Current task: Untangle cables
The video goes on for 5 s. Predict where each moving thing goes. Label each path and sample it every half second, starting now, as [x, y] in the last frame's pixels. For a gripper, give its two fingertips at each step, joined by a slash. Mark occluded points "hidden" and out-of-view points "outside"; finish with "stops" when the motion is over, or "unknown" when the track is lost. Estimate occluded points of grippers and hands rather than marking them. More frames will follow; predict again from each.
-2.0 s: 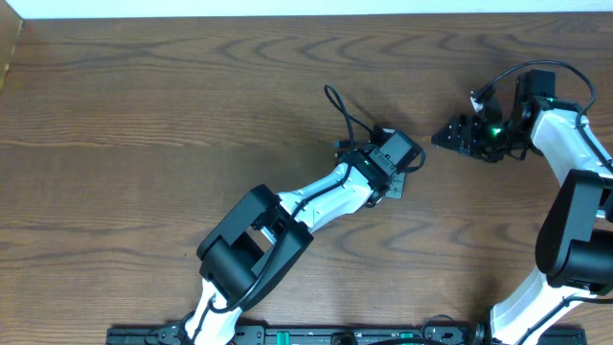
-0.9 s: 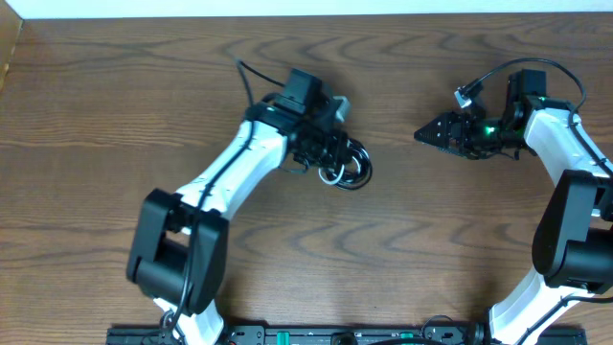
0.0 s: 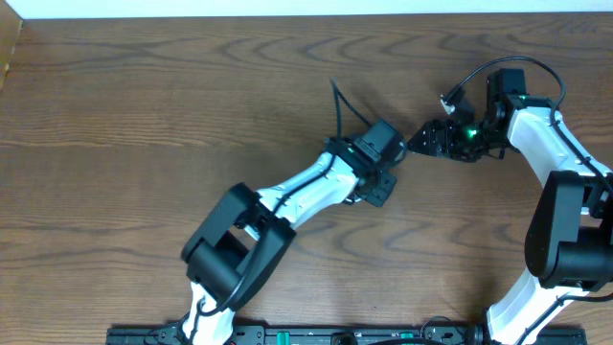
black cable: [351, 171] [351, 164] [351, 163] [351, 163] [351, 163] [351, 163] [351, 163] [351, 165] [353, 170] [349, 160] [341, 121]
white cable: [351, 172] [349, 167] [349, 166] [349, 166] [349, 166] [349, 166] [349, 166] [349, 167] [351, 172] [349, 163] [343, 123]
robot's left gripper: [373, 185]/[386, 192] [370, 181]/[387, 191] [368, 180]/[385, 191] [362, 173]/[377, 182] [370, 179]/[377, 183] [366, 175]/[379, 183] [365, 178]/[378, 187] [367, 179]/[378, 186] [374, 183]/[377, 185] [367, 165]/[368, 166] [339, 109]/[340, 109]
robot's right gripper: [408, 146]/[434, 152] [409, 147]/[436, 153] [410, 148]/[437, 153] [409, 148]/[437, 153] [409, 148]/[437, 153] [409, 148]/[437, 153] [413, 149]/[443, 155] [432, 152]/[472, 161] [433, 152]/[473, 162] [411, 147]/[443, 154] [402, 118]/[408, 123]

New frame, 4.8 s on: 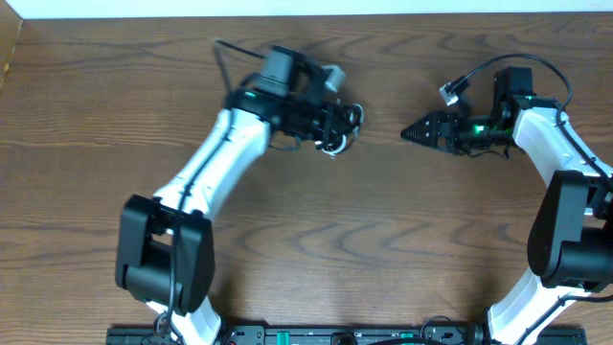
black cable: [341, 127] [342, 111] [347, 113] [349, 114] [349, 115] [350, 115] [350, 115] [350, 115] [347, 114] [350, 113] [367, 108]
white cable: [343, 131] [344, 111] [349, 113] [351, 114] [351, 114] [351, 114] [351, 114] [351, 114] [349, 113] [351, 111] [365, 107]
robot's left gripper: [348, 124]/[349, 124] [347, 110]/[347, 110] [356, 116]/[357, 116] stops
robot's right gripper: [403, 131]/[419, 138] [397, 104]/[397, 110] [374, 96]/[373, 102] [364, 104]/[363, 107] [364, 104]/[362, 108] [364, 109]/[362, 112] [364, 110]/[363, 112] [363, 108]/[362, 111] [348, 111]/[348, 114] [353, 109]/[353, 109] [385, 97]/[385, 97]

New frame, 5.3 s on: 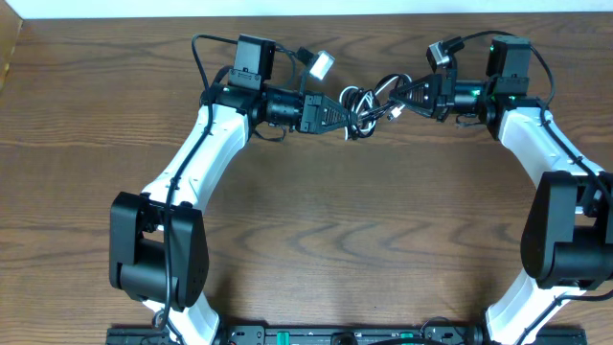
black cable: [370, 109] [372, 108] [374, 107] [358, 121] [345, 130] [335, 137] [337, 129] [343, 136] [345, 138] [345, 141] [346, 145]
white cable: [368, 107] [370, 107] [373, 106] [358, 123] [346, 130] [336, 134] [336, 127] [336, 136] [338, 140] [336, 141] [332, 143]
robot's left gripper: [354, 117]/[355, 118] [361, 123]/[362, 124] [356, 127]/[357, 127] [347, 128]/[348, 129] [346, 128]/[347, 129] [347, 129]/[348, 129] [348, 110]/[349, 109] [352, 111]/[353, 109] [353, 111]/[354, 110] [353, 111]/[354, 109] [339, 94]/[340, 93]
robot's right gripper: [392, 95]/[392, 95] [395, 79]/[395, 79] [395, 80]/[395, 80] [395, 95]/[393, 99] [395, 97]/[393, 103] [390, 129]/[392, 141] [387, 147]/[396, 153] [370, 152]/[385, 149] [355, 144]/[373, 136] [357, 138]/[357, 138] [357, 163]/[357, 163]

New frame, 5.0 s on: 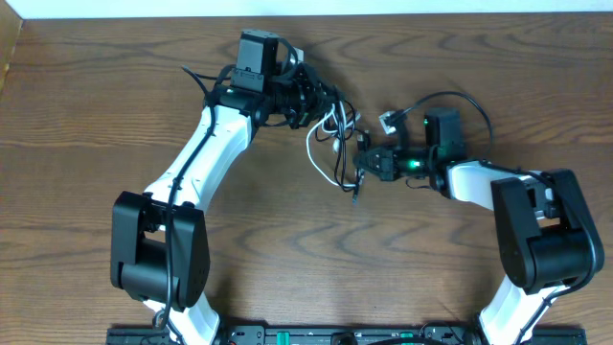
black cable: [346, 145] [342, 149] [337, 156] [335, 165] [334, 170] [328, 176] [328, 176] [327, 175] [320, 164] [317, 156] [321, 141]
white cable: [332, 144] [330, 147] [325, 157] [322, 168] [326, 169] [321, 173] [321, 173] [321, 173] [323, 166] [321, 158] [327, 140]
robot's left gripper: [340, 95]/[341, 93] [326, 94]/[327, 93] [325, 96]/[326, 95] [311, 125]/[331, 113] [311, 133]/[331, 122] [326, 141]/[338, 133] [339, 162]/[355, 153] [338, 152]/[347, 146] [343, 142]/[345, 141] [343, 140]/[345, 139] [346, 116]/[347, 115]
robot's right gripper: [356, 161]/[356, 161] [362, 178]/[362, 178] [349, 178]/[349, 178] [350, 176]/[350, 176] [353, 180]/[353, 180] [350, 182]/[350, 182] [350, 182]/[350, 182] [350, 182]/[350, 182] [348, 183]/[351, 183] [353, 179]/[360, 178] [378, 161]/[382, 161]

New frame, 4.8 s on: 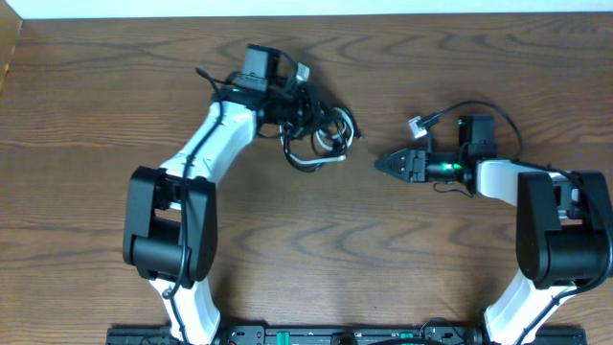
black cable: [316, 137] [331, 149] [342, 155] [339, 153] [344, 153] [344, 153] [343, 156] [339, 156] [340, 155] [344, 154] [346, 155]
white cable: [323, 136] [335, 147] [339, 155] [338, 154] [345, 149] [345, 149] [341, 154] [330, 150] [333, 148] [345, 146] [349, 146]
robot's left gripper: [340, 116]/[341, 115] [362, 125]/[363, 124] [381, 142]/[382, 142] [370, 145]/[385, 137] [327, 165]/[344, 156] [322, 175]/[338, 167] [299, 191]/[309, 189] [262, 183]/[272, 183] [248, 184]/[265, 183] [287, 168]/[308, 161] [301, 168]/[324, 160]
robot's right gripper: [376, 164]/[382, 165] [377, 161]/[381, 160] [377, 161]/[381, 161] [371, 164]/[371, 164] [376, 164]/[376, 164] [377, 164]/[377, 164] [378, 163]/[378, 163] [380, 162]/[380, 162] [396, 161]/[396, 161] stops

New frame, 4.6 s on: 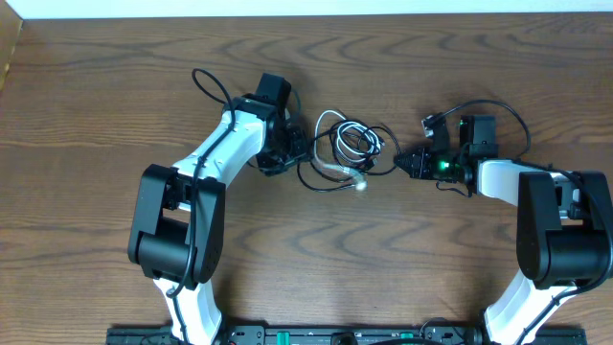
black cable: [345, 154] [346, 155] [348, 156] [350, 157] [340, 167] [342, 161] [350, 159] [351, 159] stops
robot's left gripper: [289, 167]/[311, 158] [303, 169]/[326, 161] [311, 172]/[335, 167] [315, 186]/[330, 184] [279, 190]/[295, 189] [251, 182]/[267, 180] [251, 180]/[267, 178] [246, 183]/[266, 181] [268, 147]/[297, 142] [307, 151]/[337, 147] [338, 150]/[368, 150]
robot's right gripper: [396, 161]/[396, 161] [396, 161]/[396, 161] [396, 161]/[396, 161] [396, 161]/[396, 161] [397, 162]/[397, 162] [426, 152]/[426, 152] [445, 146]/[448, 147] [451, 146]/[460, 147] [446, 144]/[469, 147] stops

